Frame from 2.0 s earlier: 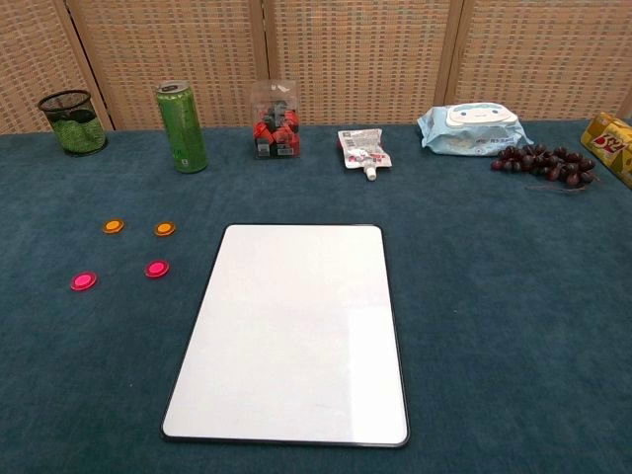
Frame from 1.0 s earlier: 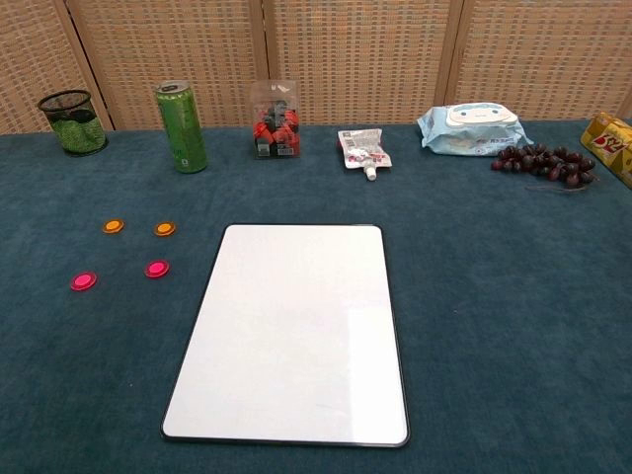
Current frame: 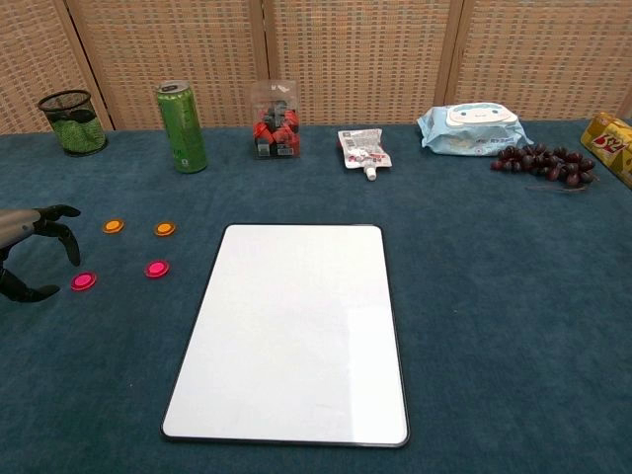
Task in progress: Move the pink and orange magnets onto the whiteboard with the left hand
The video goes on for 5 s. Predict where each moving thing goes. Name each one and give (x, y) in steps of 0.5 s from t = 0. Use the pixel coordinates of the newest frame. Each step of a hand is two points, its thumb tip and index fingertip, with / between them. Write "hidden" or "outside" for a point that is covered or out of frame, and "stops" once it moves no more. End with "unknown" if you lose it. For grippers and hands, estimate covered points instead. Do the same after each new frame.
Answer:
pink round magnet: (84, 281) (85, 281) (98, 268) (160, 234) (247, 219) (266, 234) (264, 241) stops
left robot hand: (58, 288)/(77, 264) (73, 292)/(88, 271) (89, 279)/(101, 258) (152, 246)/(162, 225) (240, 229)/(248, 210) (255, 242)/(267, 216) (241, 244)/(265, 198) (176, 262)/(203, 221) (151, 276)/(173, 245) (153, 278)/(167, 257) (156, 273)/(168, 252)

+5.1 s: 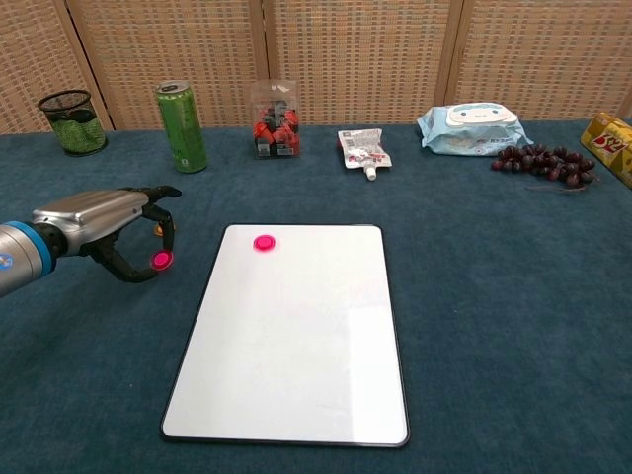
pink round magnet: (162, 260) (217, 243) (296, 231) (309, 234) (315, 243) stops
orange round magnet: (165, 229) hidden hidden hidden hidden hidden (165, 229) (165, 229) (165, 230) (164, 231) (184, 222)
left robot hand: (157, 272)/(168, 250) (213, 255)/(222, 234) (294, 244)/(300, 223) (307, 247)/(312, 226) (314, 248)/(328, 210) (239, 235)/(256, 196) (160, 224)/(176, 191) (146, 232)/(161, 205) (156, 242)/(168, 217) (162, 240)/(166, 223) (180, 233)/(189, 213)

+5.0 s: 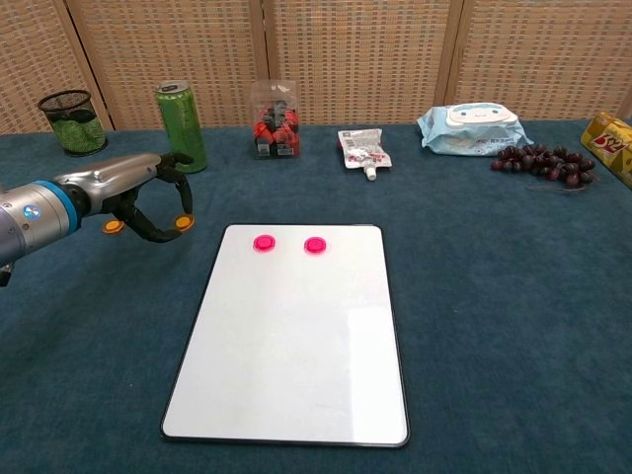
orange round magnet: (184, 222) (209, 251) (230, 267) (243, 274) stops
orange round magnet: (113, 226) hidden hidden hidden (113, 226) (113, 226) (113, 226) (113, 226) (113, 227) (114, 225) (159, 227)
left robot hand: (180, 233)/(189, 213) (204, 263)/(215, 242) (224, 278)/(244, 231) (216, 270)/(244, 200) (131, 222)/(143, 195) (98, 227)/(108, 205) (102, 231)/(110, 209) (107, 235)/(115, 214) (111, 237)/(118, 219) (113, 236)/(118, 218) (157, 239)/(164, 219)

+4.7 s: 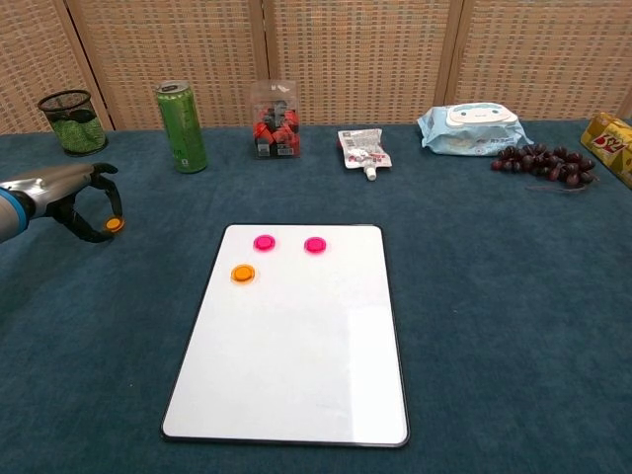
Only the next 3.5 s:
orange round magnet: (115, 224) (189, 229) (254, 241) (284, 265) (291, 271) (296, 275) stops
left robot hand: (113, 235)/(118, 216) (187, 242)/(194, 221) (252, 255)/(259, 233) (283, 279)/(290, 257) (290, 284)/(296, 263) (296, 288)/(301, 266) (297, 284)/(307, 256) (296, 279)/(313, 244)

